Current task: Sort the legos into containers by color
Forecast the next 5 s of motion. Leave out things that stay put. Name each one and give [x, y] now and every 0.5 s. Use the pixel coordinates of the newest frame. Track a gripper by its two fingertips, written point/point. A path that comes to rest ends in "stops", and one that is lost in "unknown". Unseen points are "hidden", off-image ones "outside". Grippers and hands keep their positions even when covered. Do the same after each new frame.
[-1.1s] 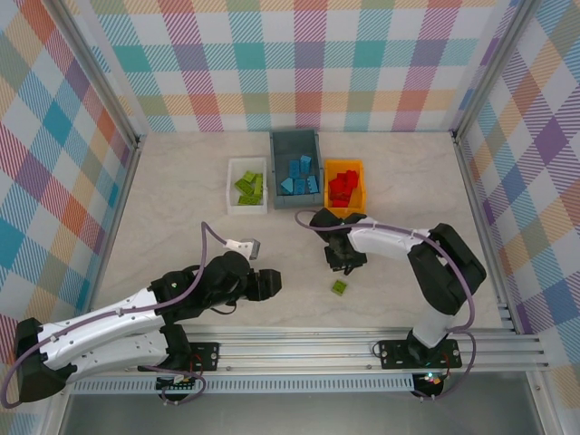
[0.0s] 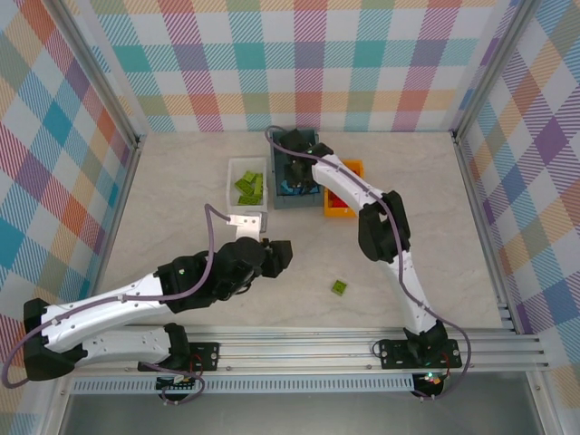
robot's left gripper: [269, 241]/[288, 243] [269, 232]/[290, 233] [293, 255]/[316, 261] [327, 283]/[350, 295] [327, 287]/[347, 302] [333, 285]/[343, 292] [292, 242]/[303, 245] [239, 194]/[249, 192] [236, 189]/[251, 188] [228, 183]/[251, 179] [156, 205]/[192, 190]
robot's right gripper: [294, 182]/[303, 181] [292, 184]/[306, 183] [319, 164]/[340, 165] [372, 233]/[397, 238] [396, 246]/[419, 250] [387, 248]/[409, 252] [349, 247]/[369, 247] [274, 248]/[294, 241] [267, 238]/[287, 232] [274, 231]/[296, 226] [388, 190]/[423, 204]

